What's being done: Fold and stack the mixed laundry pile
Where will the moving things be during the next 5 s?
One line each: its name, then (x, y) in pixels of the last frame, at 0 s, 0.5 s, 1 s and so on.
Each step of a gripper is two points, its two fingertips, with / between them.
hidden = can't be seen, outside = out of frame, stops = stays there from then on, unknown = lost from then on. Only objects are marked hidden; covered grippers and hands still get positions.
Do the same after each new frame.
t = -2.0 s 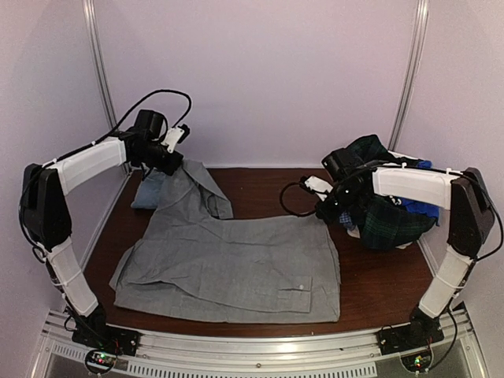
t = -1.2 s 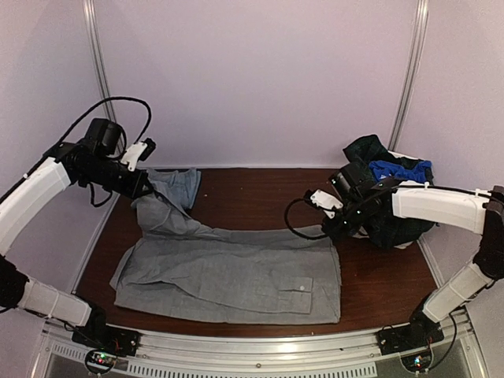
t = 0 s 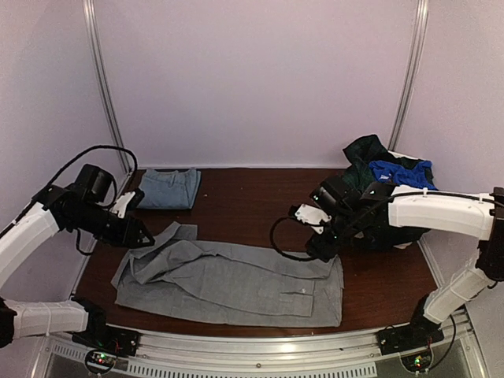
grey button-up shirt: (226, 282) (223, 280) (213, 271) (213, 268) (212, 265) (211, 262) (211, 263) (211, 264) (213, 272) (213, 275) (213, 270)
robot's left gripper: (142, 243)/(154, 243) (153, 224)/(168, 223) (162, 212)/(178, 214) (165, 224)/(169, 225) (175, 171)/(175, 171) (199, 166)/(199, 166) (207, 171)/(207, 171) (202, 173)/(204, 179) (166, 189)/(172, 189) (169, 254)/(173, 255) (148, 220)/(159, 217)
robot's right gripper: (309, 254)/(320, 236) (286, 271)/(294, 261) (264, 243)/(272, 235) (270, 227)/(280, 218) (269, 193)/(280, 185) (254, 188)/(263, 172) (230, 196)/(237, 175) (226, 196)/(226, 196) (223, 261)/(223, 261) (246, 303)/(246, 303) (231, 227)/(231, 227)

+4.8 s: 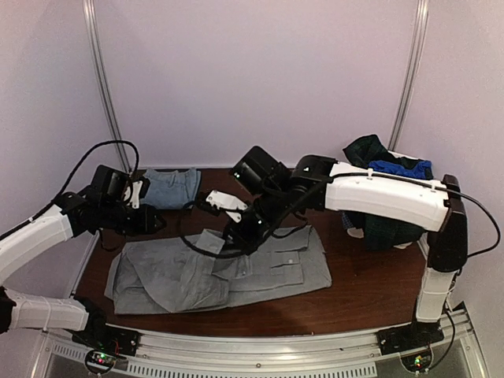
grey button-up shirt: (213, 271) (214, 269) (213, 269) (213, 269) (213, 269) (220, 252) (223, 244) (222, 245) (228, 251) (256, 274) (268, 282)
robot's left gripper: (155, 226)/(166, 224) (146, 223)/(159, 220) (147, 238)/(160, 235) (164, 247)/(177, 247) (164, 264)/(174, 263) (176, 237)/(187, 237) (182, 250)/(191, 252) (184, 261)/(193, 263) (182, 257)/(192, 258) (204, 245)/(212, 246) (250, 219)/(259, 221)
robot's right gripper: (222, 248)/(222, 248) (270, 236)/(270, 236) (286, 259)/(292, 255) (287, 234)/(299, 227) (270, 273)/(279, 267) (270, 222)/(279, 216) (267, 213)/(277, 207) (261, 208)/(270, 203) (274, 235)/(282, 230) (265, 300)/(273, 292) (244, 309)/(253, 301)

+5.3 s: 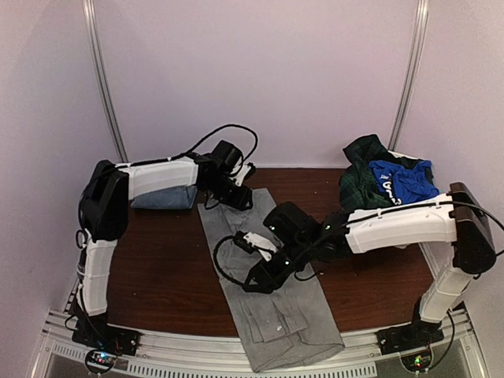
grey button-up shirt: (267, 282) (254, 272) (235, 257) (236, 253) (238, 249) (240, 246) (239, 246) (240, 248) (241, 251) (243, 244) (247, 225)
robot's left gripper: (241, 204)/(252, 208) (216, 246)/(226, 248) (215, 209)/(223, 210) (206, 199)/(218, 200) (187, 211)/(202, 212) (185, 261)/(199, 263) (179, 290)/(189, 289) (193, 293)/(199, 293) (202, 300)/(203, 300) (209, 287)/(209, 287) (213, 249)/(213, 249)
robot's right gripper: (244, 289)/(253, 280) (287, 284)/(297, 278) (247, 267)/(257, 263) (261, 230)/(271, 227) (267, 214)/(274, 213) (279, 215)/(288, 215) (281, 293)/(290, 292) (267, 294)/(273, 295) (274, 297)/(274, 297) (276, 285)/(276, 285) (280, 239)/(280, 239)

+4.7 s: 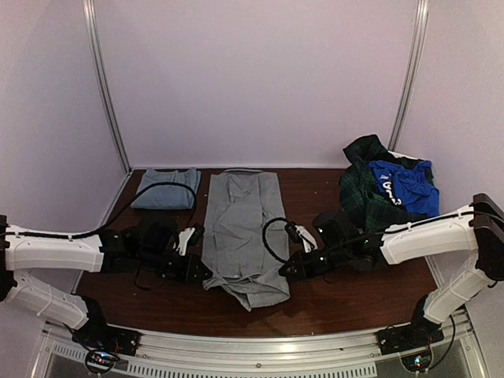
grey button-up shirt: (245, 235) (248, 216) (250, 206) (251, 208) (252, 211) stops
robot's left gripper: (210, 274)/(210, 274) (216, 230)/(216, 230) (219, 221)/(220, 221) (217, 237)/(217, 237) (215, 220)/(215, 220) (220, 226)/(220, 226) (207, 193)/(221, 192) (211, 219)/(224, 219) (221, 217)/(234, 216) (211, 197)/(225, 195) (210, 205)/(223, 203)
robot's right gripper: (280, 272)/(280, 272) (279, 218)/(279, 218) (277, 210)/(277, 210) (281, 234)/(281, 234) (284, 220)/(284, 220) (283, 219)/(283, 219) (292, 182)/(301, 183) (270, 241)/(275, 240) (264, 221)/(270, 221) (276, 198)/(287, 198) (279, 213)/(291, 210)

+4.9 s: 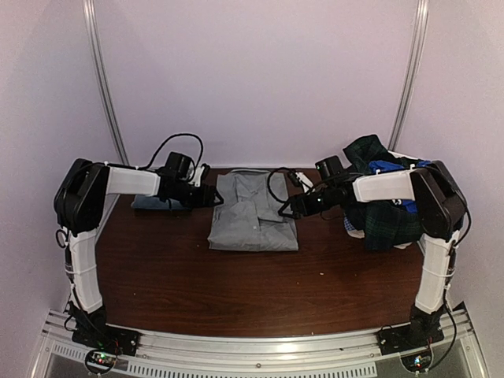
grey button-up shirt: (253, 213) (253, 213) (253, 213) (253, 212) (253, 208) (253, 207) (253, 207) (252, 206) (254, 201) stops
robot's left gripper: (209, 204)/(223, 202) (214, 211)/(225, 209) (222, 207)/(223, 206) (223, 198)/(223, 198) (223, 202)/(224, 202) (211, 188)/(226, 188) (221, 217)/(235, 217) (235, 230)/(247, 228) (225, 226)/(239, 220) (204, 201)/(218, 202) (214, 223)/(227, 224)
robot's right gripper: (280, 213)/(292, 210) (279, 218)/(287, 216) (279, 209)/(279, 209) (282, 186)/(282, 186) (282, 200)/(282, 200) (280, 184)/(294, 181) (264, 209)/(275, 211) (255, 214)/(263, 220) (264, 225)/(275, 228) (285, 229)/(295, 227) (289, 228)/(300, 227)

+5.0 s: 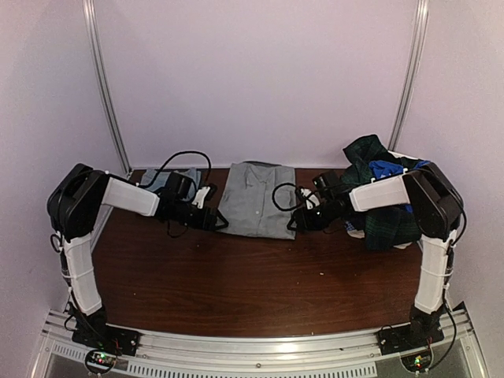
grey button-up shirt: (257, 202) (251, 215) (246, 229) (245, 231) (245, 231) (245, 231) (245, 231) (246, 230) (247, 231) (252, 229) (254, 227)
robot's left gripper: (216, 224)/(228, 225) (234, 240)/(235, 240) (203, 255)/(217, 258) (197, 221)/(209, 220) (204, 227)/(213, 227) (208, 227)/(213, 227) (208, 222)/(213, 222) (208, 223)/(213, 223) (213, 225)/(213, 225) (214, 213)/(214, 213) (218, 220)/(218, 220)
robot's right gripper: (288, 227)/(300, 227) (284, 226)/(291, 225) (290, 256)/(298, 255) (282, 221)/(289, 221) (276, 223)/(283, 223) (277, 226)/(277, 226) (279, 221)/(279, 221) (280, 221)/(280, 221) (282, 223)/(282, 223) (288, 210)/(288, 210) (289, 219)/(289, 219)

